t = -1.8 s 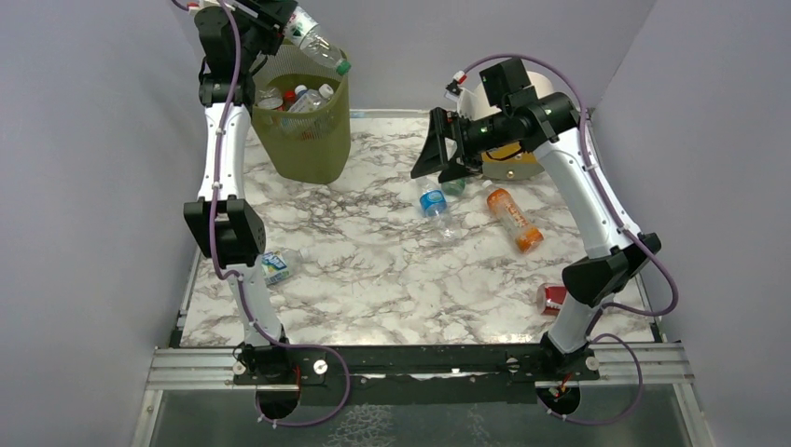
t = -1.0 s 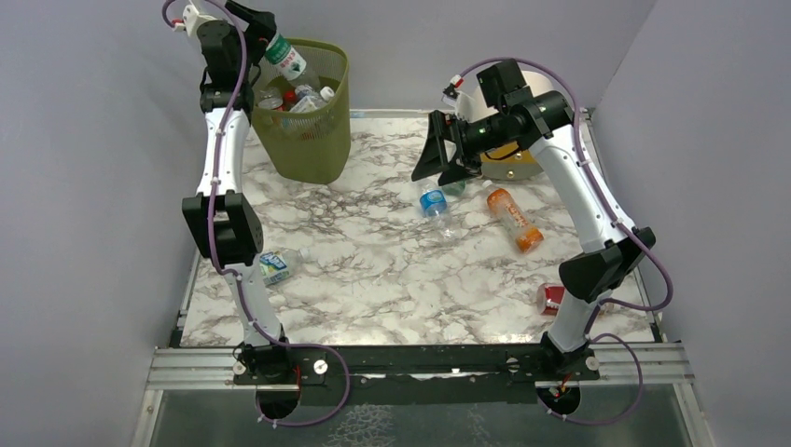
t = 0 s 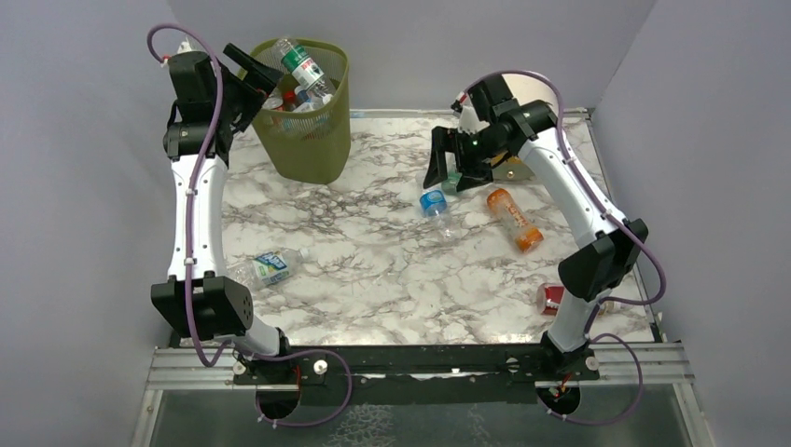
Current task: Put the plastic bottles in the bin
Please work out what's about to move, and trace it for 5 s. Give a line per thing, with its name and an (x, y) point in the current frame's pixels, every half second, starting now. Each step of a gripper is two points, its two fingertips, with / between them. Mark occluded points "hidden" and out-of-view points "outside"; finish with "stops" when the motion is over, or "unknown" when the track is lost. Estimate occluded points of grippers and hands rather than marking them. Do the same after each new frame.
clear bottle with blue label: (438, 209) (438, 209) (438, 209) (438, 209) (424, 193) (408, 175) (392, 160) (377, 163) (374, 164) (373, 163) (372, 178)
robot's left gripper: (259, 103)/(281, 73) (293, 156)/(312, 128) (299, 172)/(319, 144) (304, 175)/(325, 147) (329, 176)/(351, 151) (347, 166)/(366, 140) (362, 163)/(380, 136) (365, 161)/(383, 135) (368, 155)/(380, 139) (367, 151)/(378, 138) (366, 159)/(377, 146)
robot's right gripper: (426, 185)/(456, 189) (435, 211)/(464, 212) (433, 218)/(464, 216) (431, 230)/(458, 228) (432, 235)/(448, 234) (413, 208)/(427, 208) (391, 190)/(403, 192) (379, 194)/(391, 197) (378, 194)/(390, 198) (370, 182)/(391, 188) (389, 188)/(413, 192)

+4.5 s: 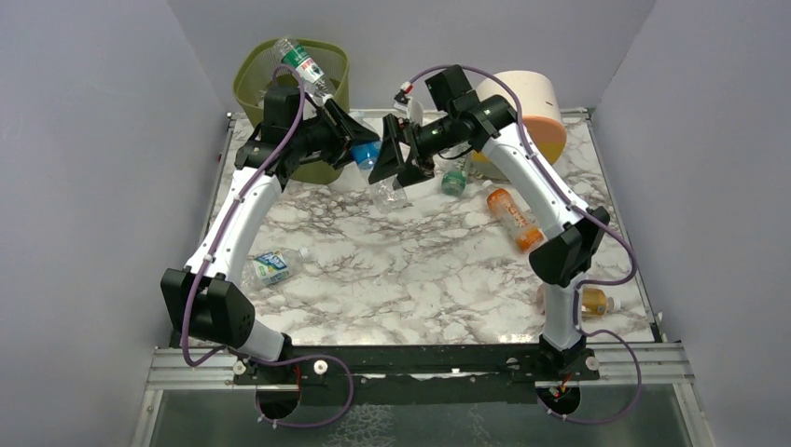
clear bottle with blue label: (373, 163) (372, 179) (366, 205) (366, 201) (371, 145) (350, 84) (299, 50) (268, 46) (263, 68) (264, 79) (265, 77)
robot's left gripper: (367, 151)/(378, 138) (365, 159)/(377, 147) (358, 187)/(369, 175) (356, 206)/(368, 195) (364, 119)/(375, 107) (328, 58)/(338, 46) (259, 9)/outside (233, 24)/(248, 11) (221, 46)/(253, 26) (216, 32)/(250, 10) (270, 68)/(296, 44)
robot's right gripper: (370, 182)/(391, 188) (389, 188)/(414, 192) (399, 209)/(425, 213) (419, 244)/(446, 246) (415, 232)/(442, 233) (408, 218)/(434, 216) (407, 222)/(432, 218) (407, 224)/(432, 220) (407, 227)/(431, 224) (407, 226)/(431, 224) (418, 211)/(449, 210)

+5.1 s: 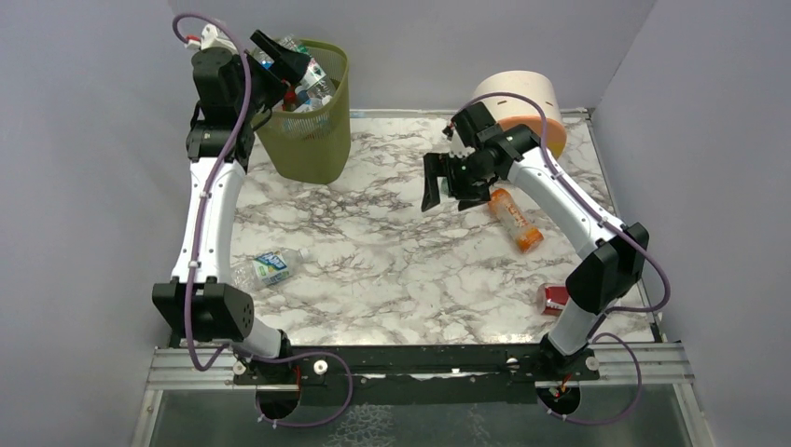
green-tinted bottle with white cap: (460, 167) (460, 167) (460, 167) (460, 166) (461, 166) (454, 167) (448, 167) (438, 147) (420, 154) (417, 162) (410, 165)
robot's left gripper: (281, 80)/(306, 57) (304, 128)/(327, 105) (309, 138)/(332, 114) (309, 152)/(331, 128) (308, 156)/(331, 132) (309, 159)/(332, 135) (314, 163)/(336, 140) (329, 167)/(348, 143) (347, 171)/(364, 147) (368, 172)/(384, 147) (377, 162)/(393, 137)
robot's right gripper: (424, 207)/(457, 207) (441, 183)/(475, 188) (437, 180)/(468, 187) (440, 185)/(470, 192) (445, 168)/(470, 175) (446, 179)/(465, 183) (434, 183)/(454, 184) (424, 171)/(444, 172) (415, 178)/(431, 179) (415, 189)/(430, 191) (409, 190)/(423, 192)

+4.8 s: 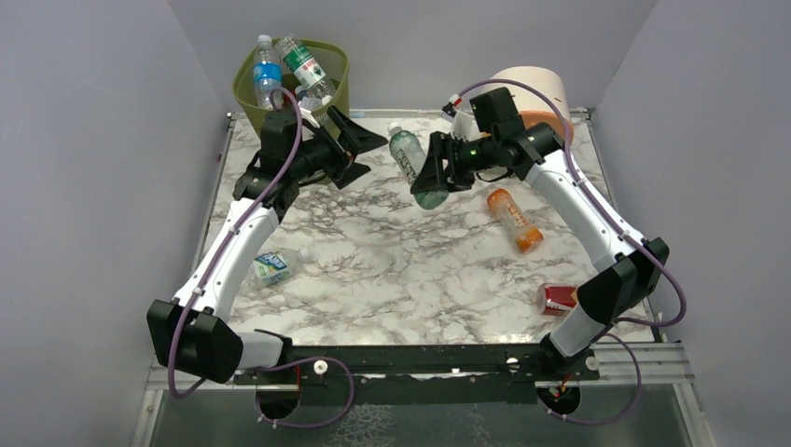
green-tinted bottle with white cap: (415, 167) (405, 164) (400, 162) (398, 156) (389, 116) (328, 62) (282, 50) (277, 57) (281, 71) stops
robot's left gripper: (371, 166)/(388, 141) (383, 162)/(400, 137) (393, 162)/(408, 143) (395, 157)/(408, 141) (388, 116)/(401, 101) (324, 62)/(334, 45) (271, 44)/(284, 30) (258, 45)/(276, 35) (250, 45)/(279, 30) (272, 70)/(293, 48) (299, 139)/(314, 113)
robot's right gripper: (413, 191)/(428, 192) (403, 188)/(417, 189) (399, 187)/(412, 188) (394, 185)/(417, 187) (398, 168)/(423, 170) (400, 172)/(425, 176) (400, 176)/(425, 181) (399, 178)/(424, 183) (399, 182)/(424, 188) (401, 183)/(426, 188) (440, 187)/(476, 193)

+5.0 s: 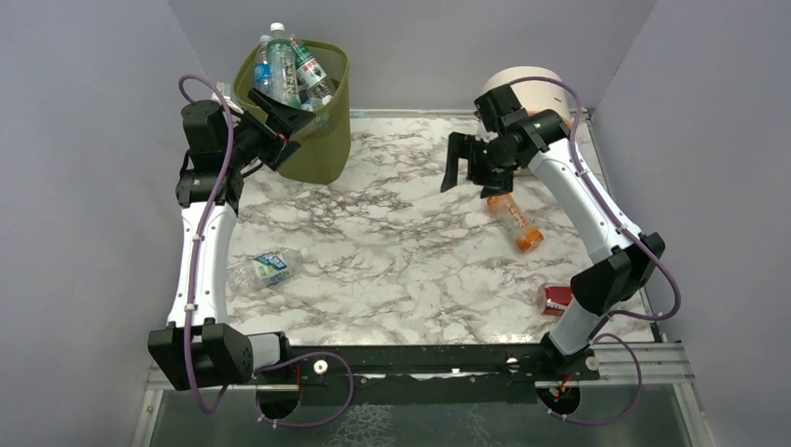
orange bottle: (513, 217) (513, 217) (513, 219) (511, 223) (496, 215) (457, 184) (429, 180) (411, 188) (404, 203) (401, 213) (394, 213)
robot's left gripper: (300, 141)/(315, 115) (317, 161)/(333, 135) (330, 186)/(350, 162) (331, 187)/(352, 164) (338, 186)/(359, 163) (346, 185)/(364, 161) (352, 179)/(365, 152) (353, 175)/(365, 149) (353, 190)/(365, 165) (352, 212)/(365, 189) (353, 207)/(365, 184)
robot's right gripper: (445, 188)/(481, 194) (482, 194)/(517, 203) (489, 211)/(523, 212) (498, 236)/(529, 235) (491, 224)/(509, 224) (451, 198)/(468, 200) (420, 190)/(435, 192) (401, 192)/(415, 195) (395, 209)/(408, 212) (393, 227)/(406, 229) (392, 230)/(404, 233)

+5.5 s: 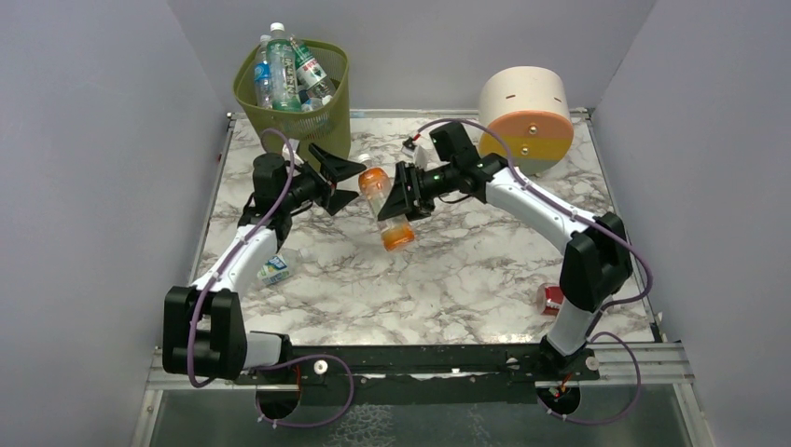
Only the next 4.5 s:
orange bottle: (384, 205) (376, 202) (374, 198) (373, 171) (372, 129) (335, 57) (315, 49) (303, 45) (312, 53) (326, 57)
robot's left gripper: (359, 191)/(367, 167) (369, 188)/(377, 164) (370, 183)/(377, 168) (372, 156)/(380, 140) (370, 112)/(379, 96) (325, 33)/(333, 17) (291, 11)/outside (276, 13)/(294, 3) (303, 30)/(321, 22) (309, 42)/(335, 31)
robot's right gripper: (380, 219)/(390, 222) (372, 216)/(381, 220) (368, 211)/(378, 215) (362, 190)/(377, 198) (381, 170)/(397, 186) (405, 145)/(417, 163) (405, 151)/(416, 170) stops

